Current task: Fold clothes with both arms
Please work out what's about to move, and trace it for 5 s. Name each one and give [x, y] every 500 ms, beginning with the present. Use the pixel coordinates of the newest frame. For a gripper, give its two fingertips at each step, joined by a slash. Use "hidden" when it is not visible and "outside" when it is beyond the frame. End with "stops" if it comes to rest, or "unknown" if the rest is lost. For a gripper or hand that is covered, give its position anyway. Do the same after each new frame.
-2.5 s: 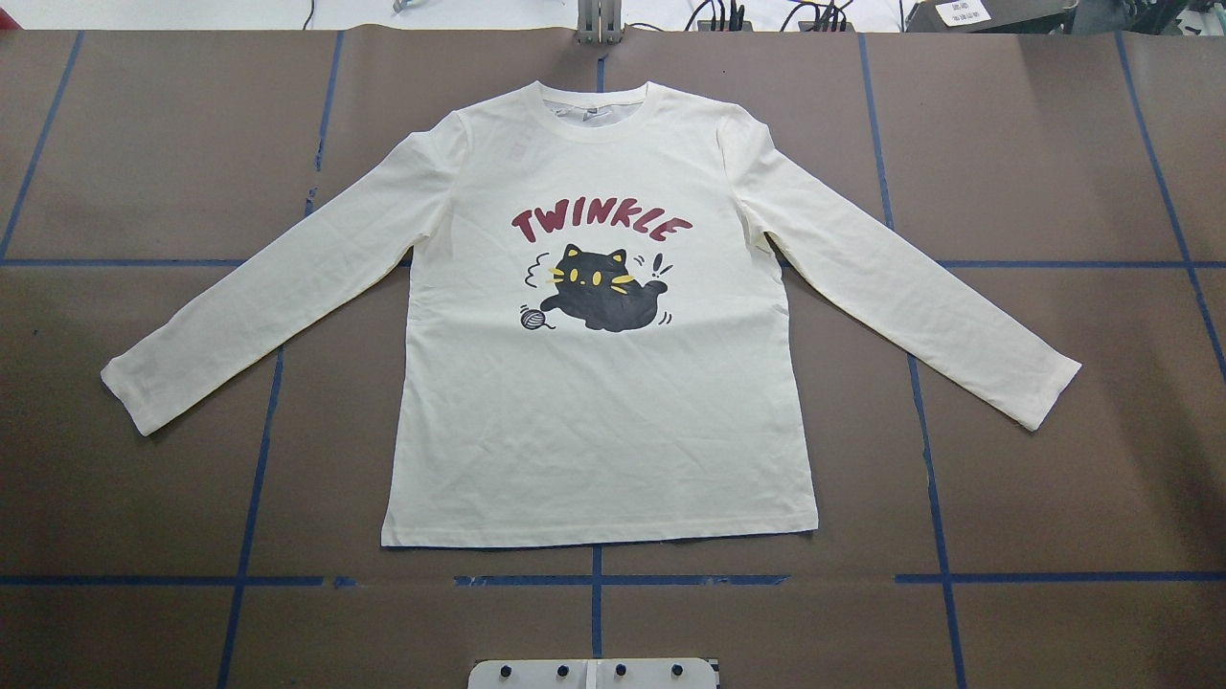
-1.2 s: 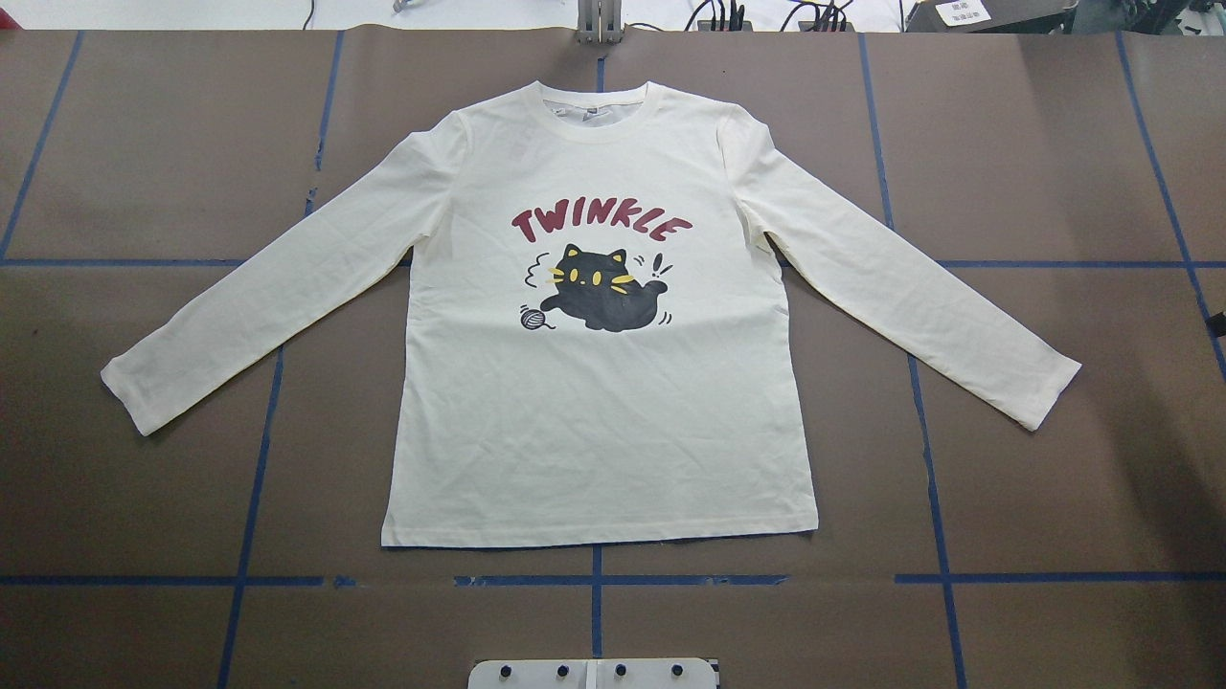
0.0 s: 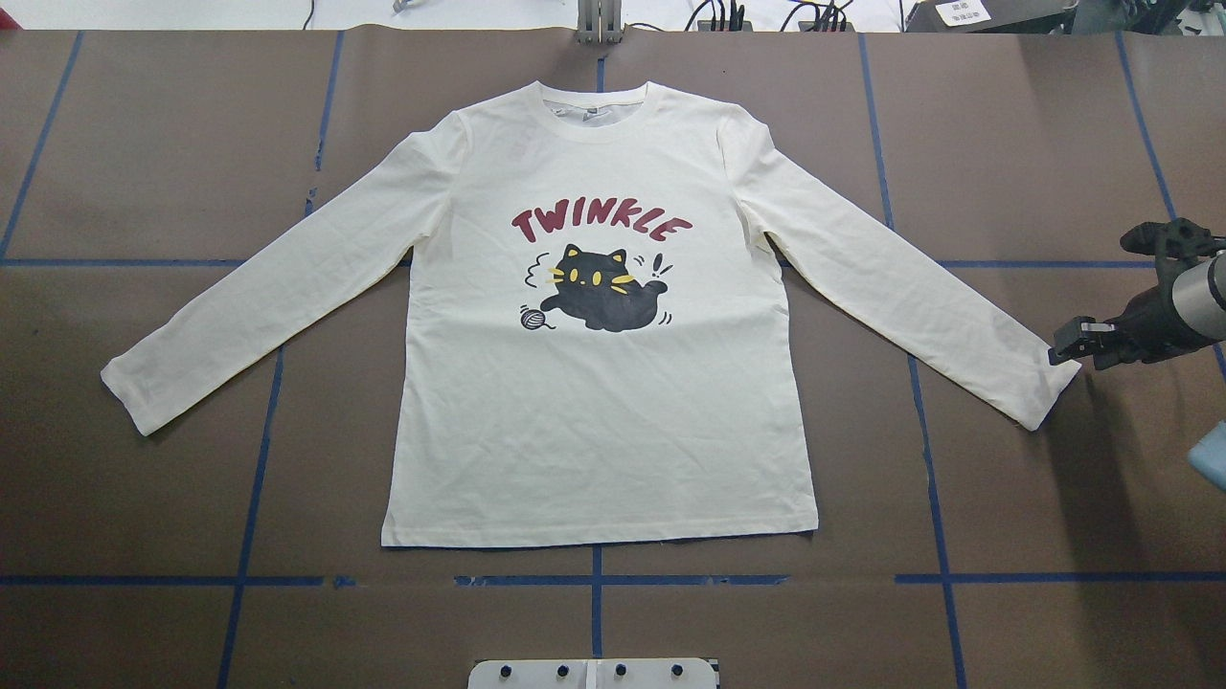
white long-sleeve cat shirt: [596, 318] [596, 318] [596, 318] [594, 318] [579, 316] [559, 320] [551, 320] stops
robot's left gripper: outside outside outside outside outside outside outside outside outside [1, 306]/[69, 304] [66, 357]/[118, 357]
robot's right gripper: [1050, 359]/[1097, 363] [1054, 365]/[1086, 368] [1059, 368]/[1086, 371] [1047, 358]/[1048, 358] [930, 271]/[930, 271] [689, 195]/[689, 195] [442, 208]/[443, 209] [396, 245]/[396, 246] [350, 208]/[394, 229] [440, 163]/[508, 205] [594, 160]/[656, 204]

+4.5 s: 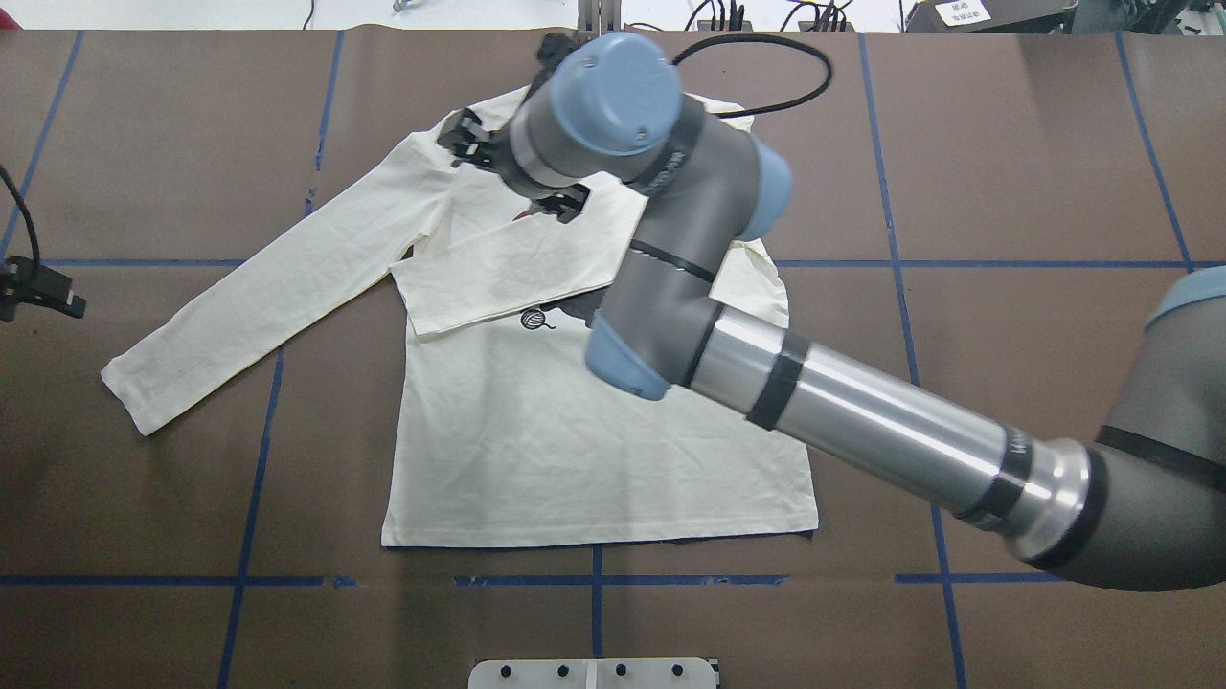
white long-sleeve cat shirt: [548, 322] [548, 322] [548, 322] [548, 322] [555, 320] [580, 318] [595, 319] stops
robot's left gripper: [8, 310]/[75, 308] [68, 359]/[120, 359] [92, 377]/[136, 378] [114, 381]/[133, 381] [162, 364]/[163, 364] [418, 273]/[419, 273] [688, 228]/[690, 227] [758, 228]/[760, 227] [740, 241]/[782, 219] [585, 283]/[627, 265] [453, 334]/[498, 325]
robot's right gripper: [454, 162]/[522, 205] [599, 160]/[661, 204] [639, 167]/[700, 210] [668, 172]/[728, 214] [724, 176]/[783, 218] [907, 178]/[968, 208] [1028, 185]/[1089, 209] [1041, 194]/[1102, 218] [1025, 208]/[1086, 233] [874, 300]/[937, 331] [770, 456]/[829, 487]

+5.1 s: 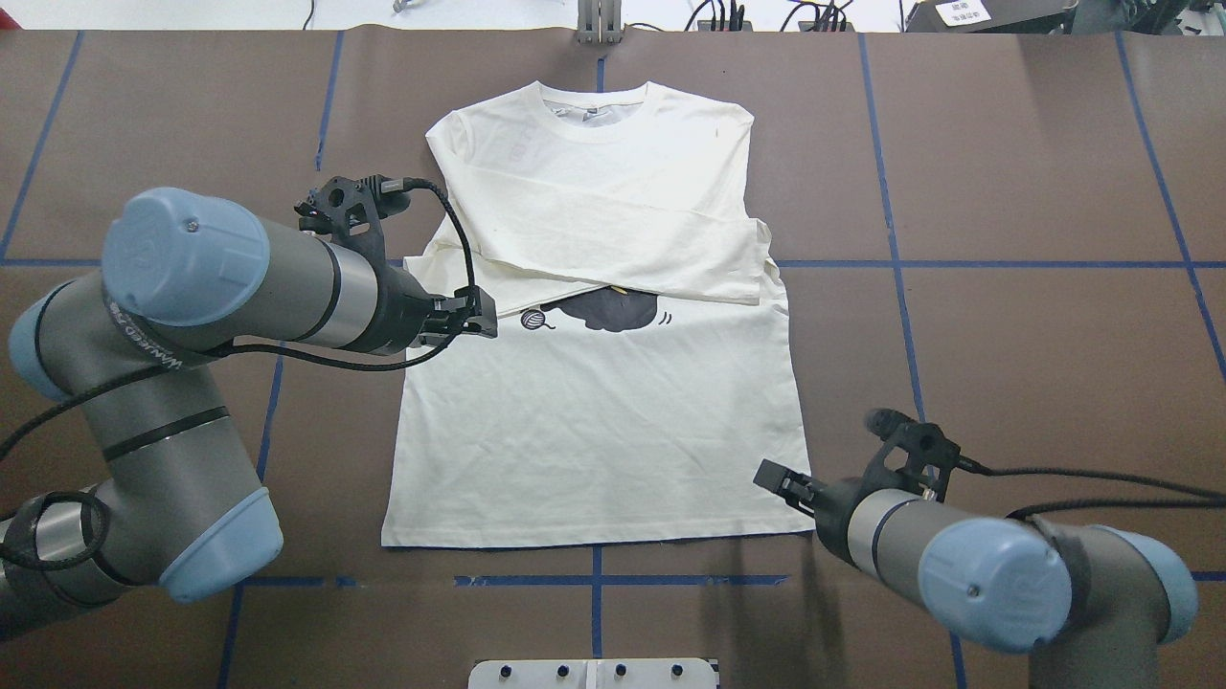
robot's left gripper: [448, 337]/[494, 327] [442, 340]/[488, 329] [438, 336]/[486, 324] [421, 338]/[469, 325] [387, 437]/[434, 418] [368, 530]/[416, 509] [364, 546]/[409, 527] [368, 546]/[407, 530] [369, 547]/[405, 533] [383, 542]/[393, 539] [395, 541]/[397, 540]
robot's right gripper: [767, 474]/[826, 504] [779, 507]/[834, 536] [792, 513]/[831, 532] [806, 521]/[808, 521] stops

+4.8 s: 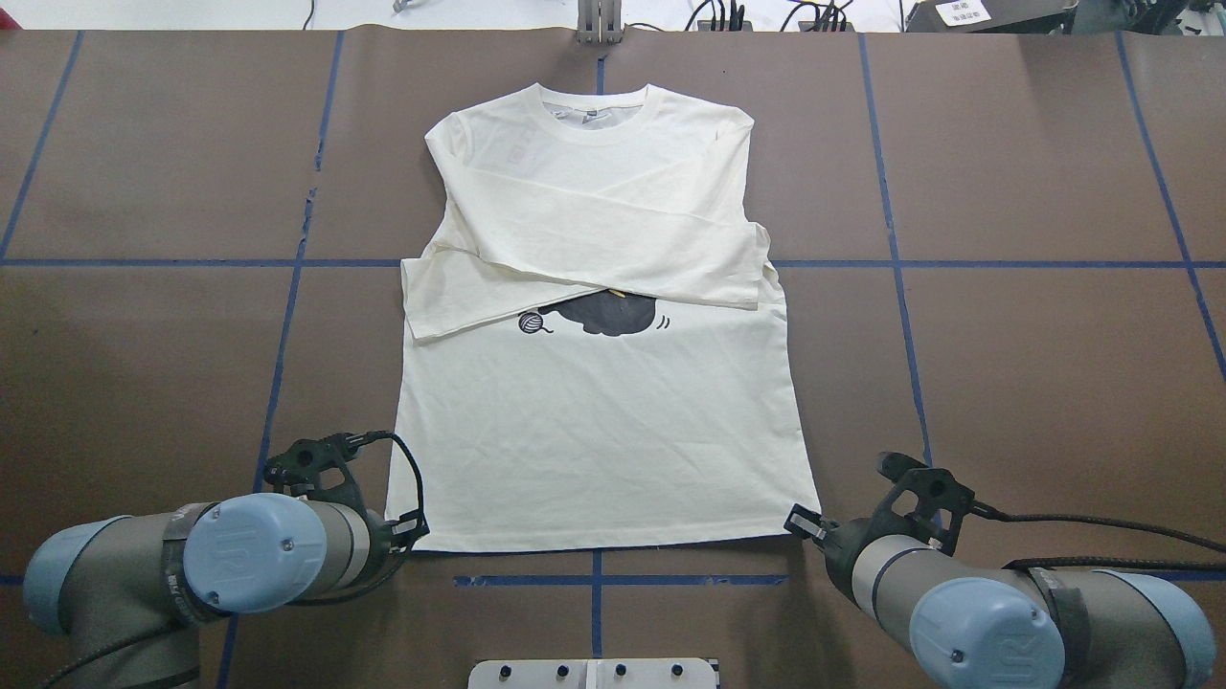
white long-sleeve cat shirt: [598, 327] [603, 341] [614, 387] [615, 373] [613, 331] [611, 284] [609, 265] stops
robot's left gripper: [391, 542]/[393, 541] [399, 538]/[401, 538] [387, 579]/[389, 578] [421, 560]/[424, 559] [458, 354]/[460, 353] [456, 228]/[458, 227] [434, 197]/[435, 196] [432, 197]/[433, 196] [428, 196]/[437, 192] [431, 195]/[463, 178] [440, 183]/[472, 164]
robot's right gripper: [813, 522]/[814, 522] [813, 539]/[815, 540] [836, 608]/[837, 608] [821, 540]/[823, 541] [768, 352]/[769, 353] [780, 217]/[781, 217] [778, 171]/[780, 172] [777, 166]/[778, 166] [759, 166]/[774, 173] [750, 245]/[786, 264] [778, 312]/[814, 337]

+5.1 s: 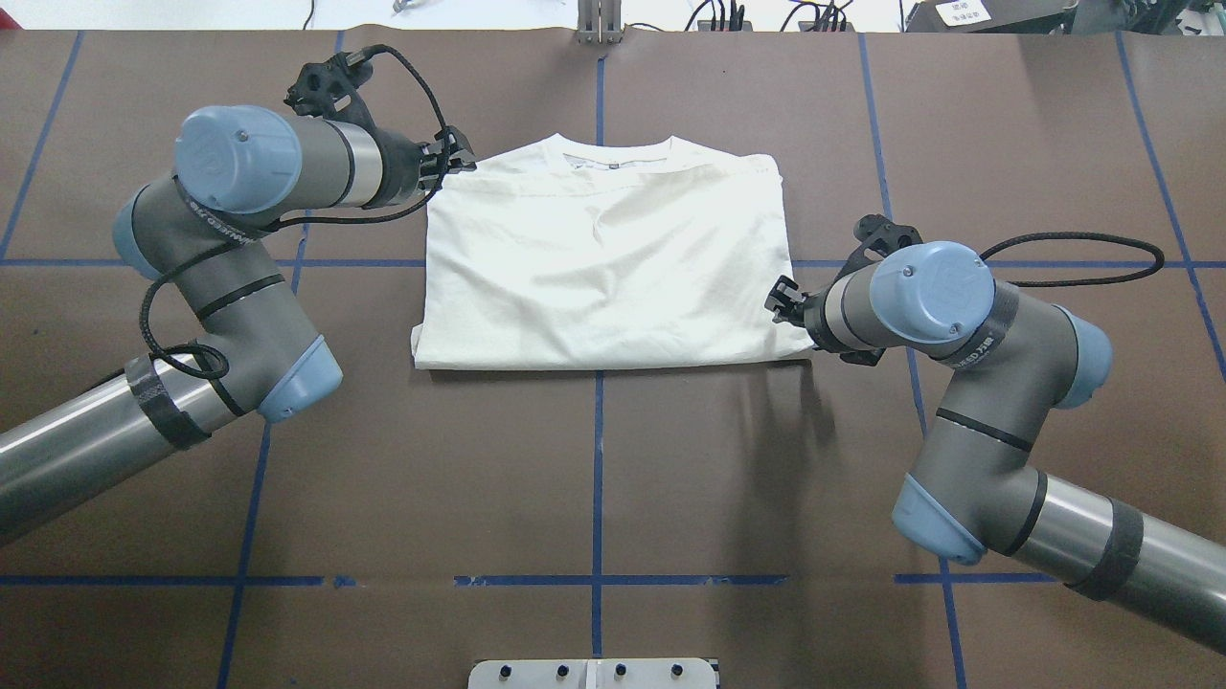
white long-sleeve cat shirt: [609, 260] [609, 260] [610, 264] [626, 307] [693, 454] [693, 454] [693, 454] [693, 454] [693, 454] [692, 452] [620, 398]
robot's left gripper: [440, 182]/[472, 164] [439, 177]/[470, 158] [407, 151]/[438, 130] [412, 163]/[441, 143] [411, 198]/[447, 170] [437, 299]/[477, 266] [458, 416]/[500, 384] [464, 438]/[505, 408] [465, 429]/[497, 406] [468, 388]/[471, 386] [435, 264]/[437, 262]
robot's right gripper: [779, 316]/[815, 341] [788, 335]/[820, 357] [796, 356]/[797, 357] [786, 450]/[788, 450] [800, 681]/[804, 683] [763, 616]/[834, 643] [779, 466]/[852, 508] [787, 441]/[858, 483] [786, 439]/[856, 480] [784, 429]/[853, 471] [768, 391]/[833, 435]

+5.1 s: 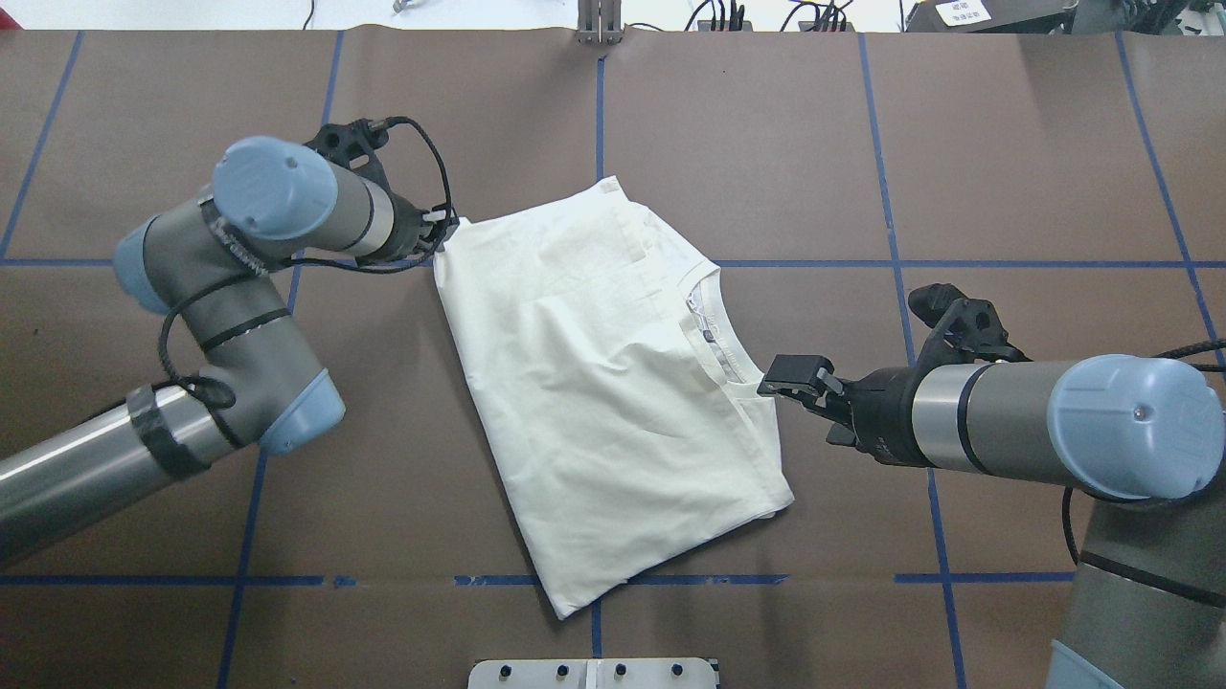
white long-sleeve cat shirt: [607, 389] [593, 358] [588, 346] [588, 346] [588, 346] [588, 346] [588, 347] [588, 348] [589, 352] [593, 362] [596, 371]
robot's left gripper: [439, 242]/[441, 241] [472, 181]/[475, 180] [468, 200]/[509, 180] [450, 228]/[498, 199] [447, 231]/[494, 200] [446, 230]/[493, 199] [441, 231]/[487, 199] [422, 239]/[467, 208] [415, 270]/[459, 236] [439, 442]/[487, 408] [446, 525]/[490, 498]
robot's right gripper: [762, 386]/[825, 430] [743, 376]/[802, 418] [699, 410]/[763, 448] [662, 467]/[729, 497] [669, 479]/[724, 503] [683, 484]/[720, 500] [687, 485]/[717, 498] [697, 490]/[702, 492] [687, 486]/[691, 488] [698, 510]/[703, 511] [698, 519]/[702, 521]

